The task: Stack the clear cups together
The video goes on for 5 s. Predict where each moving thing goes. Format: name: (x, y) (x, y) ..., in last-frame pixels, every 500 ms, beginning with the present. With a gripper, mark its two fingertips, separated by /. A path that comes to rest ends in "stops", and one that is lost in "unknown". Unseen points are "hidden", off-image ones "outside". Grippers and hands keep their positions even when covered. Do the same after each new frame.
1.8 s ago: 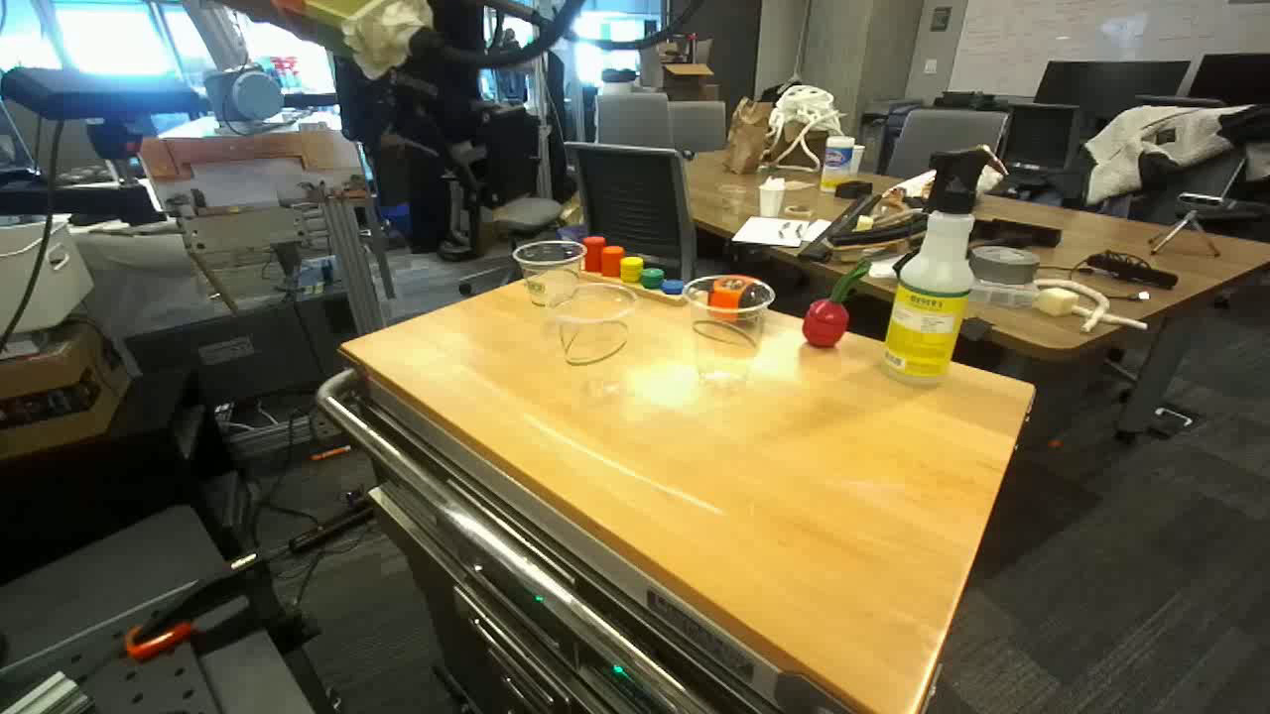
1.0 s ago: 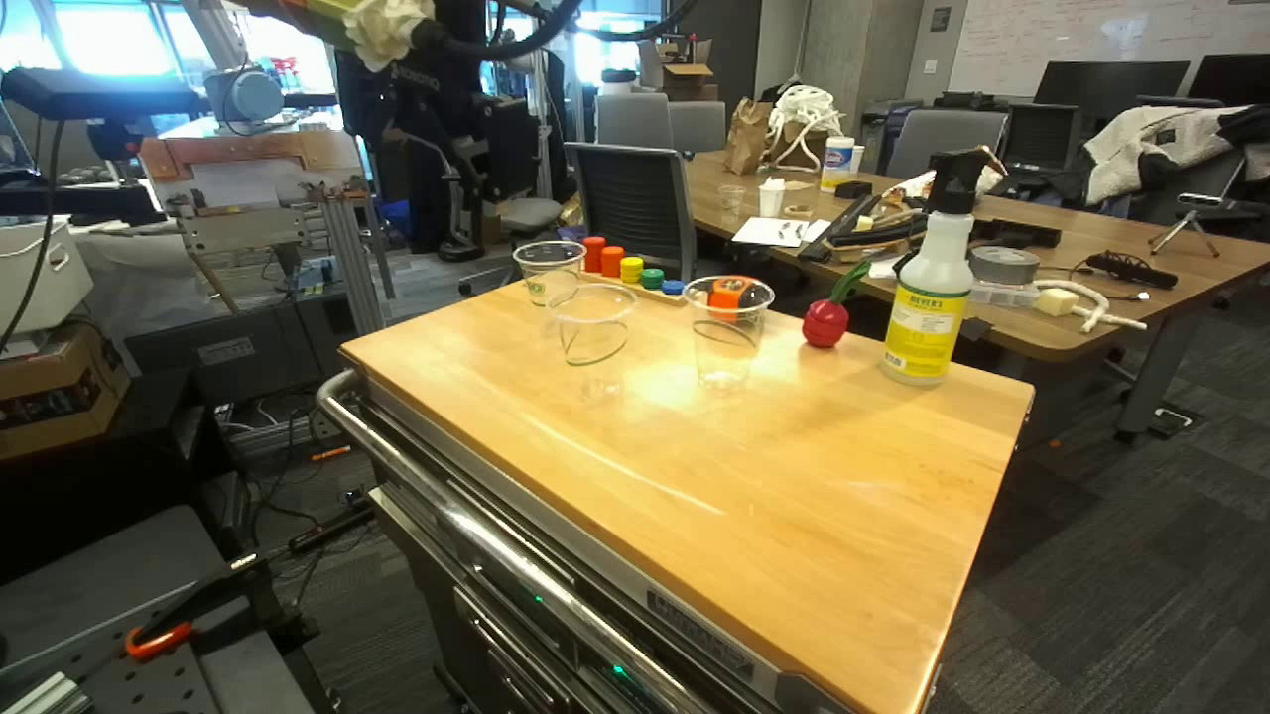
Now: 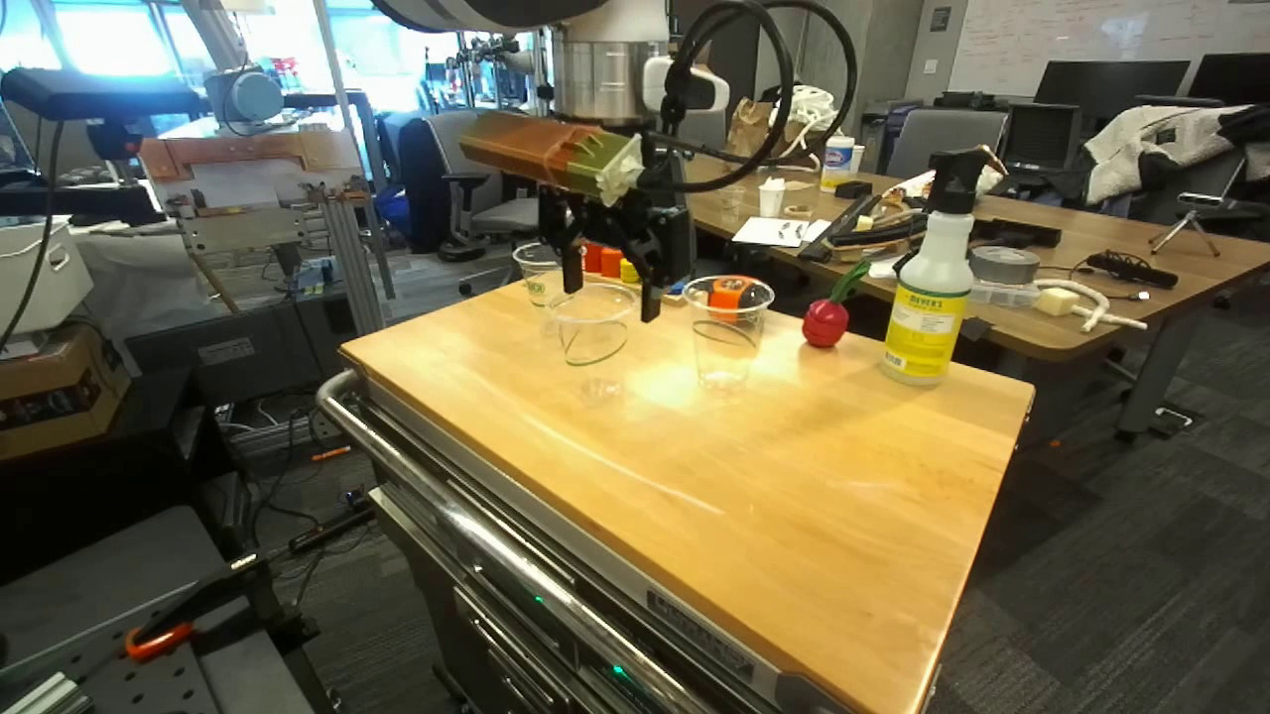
clear plastic cup: (593, 339) (593, 341) (593, 346) (587, 329) (617, 279) (662, 226) (707, 196) (726, 191) (733, 206) (726, 242) (716, 281)
gripper: (648, 319)/(575, 294) (654, 335)/(611, 322) (627, 340)/(619, 338) (617, 318)/(611, 317) (617, 244)/(612, 241) (699, 221)/(695, 217) (733, 178)/(730, 174) (761, 173)/(757, 170) (773, 161)/(768, 159) (758, 222)/(754, 219) (747, 270)/(742, 266)

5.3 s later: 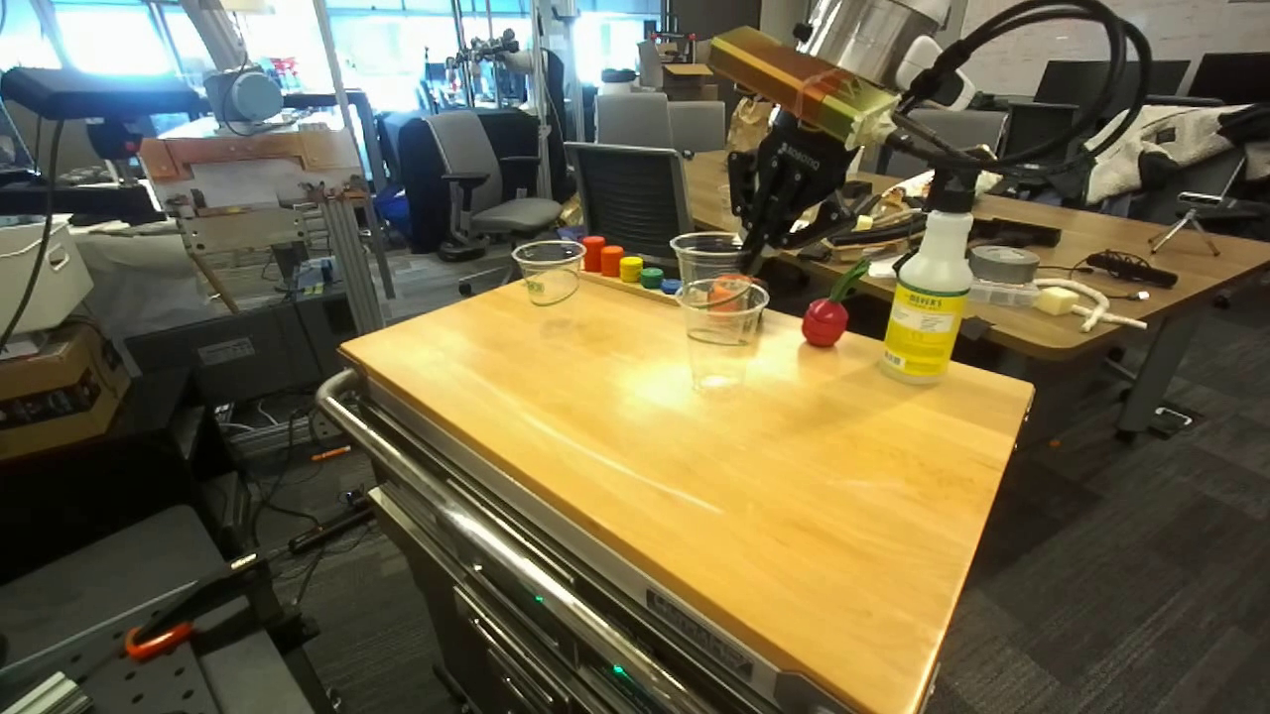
clear plastic cup: (716, 292) (705, 321) stops
gripper: (749, 279)/(744, 275) (743, 290)/(729, 281) (774, 271)/(717, 238) (796, 192)/(715, 165) (774, 94)/(690, 91) (664, 148)/(592, 141) (609, 212)/(542, 207) (606, 249)/(543, 244) (607, 267)/(547, 258) (592, 302)/(548, 293) (576, 296)/(565, 293)

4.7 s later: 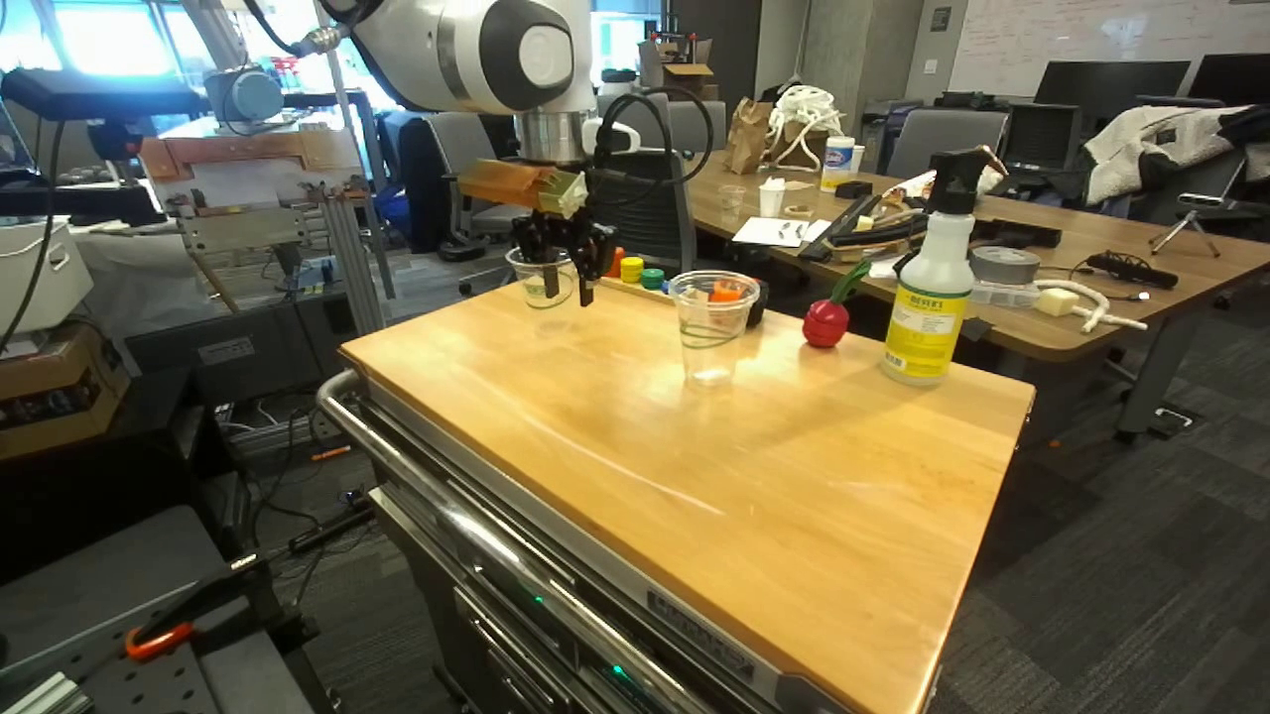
clear plastic cup with green logo: (546, 288) (544, 277) (549, 252) (607, 136) (681, 98) (705, 138) (690, 190) (681, 229) (678, 261) (687, 287) (695, 313)
gripper: (587, 304)/(553, 297) (572, 288)/(570, 288) (574, 255)/(569, 254) (635, 124)/(630, 124) (720, 79)/(714, 78) (743, 127)/(737, 126) (725, 197)/(719, 195) (714, 237)/(709, 234) (712, 272)/(707, 269) (719, 288)/(714, 285) (745, 304)/(739, 301)

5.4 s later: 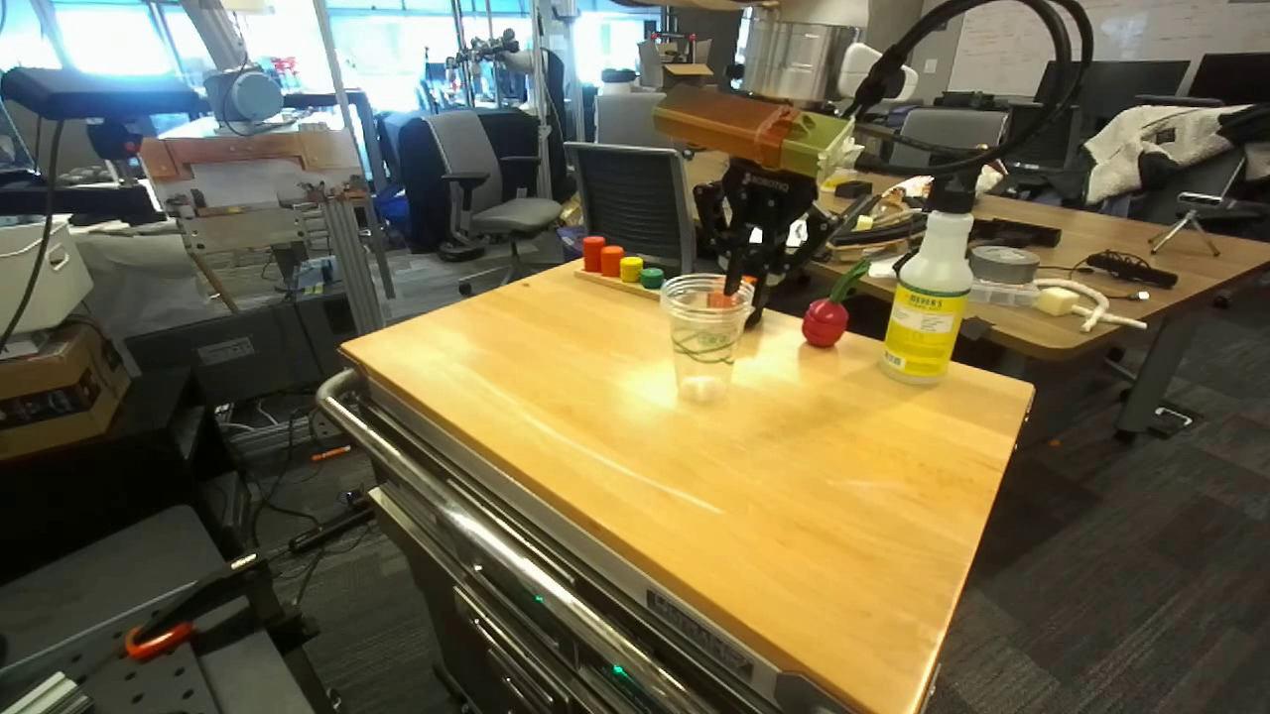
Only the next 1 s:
gripper: (759, 307)/(734, 298) (780, 295)/(709, 271) (776, 172)/(690, 155)

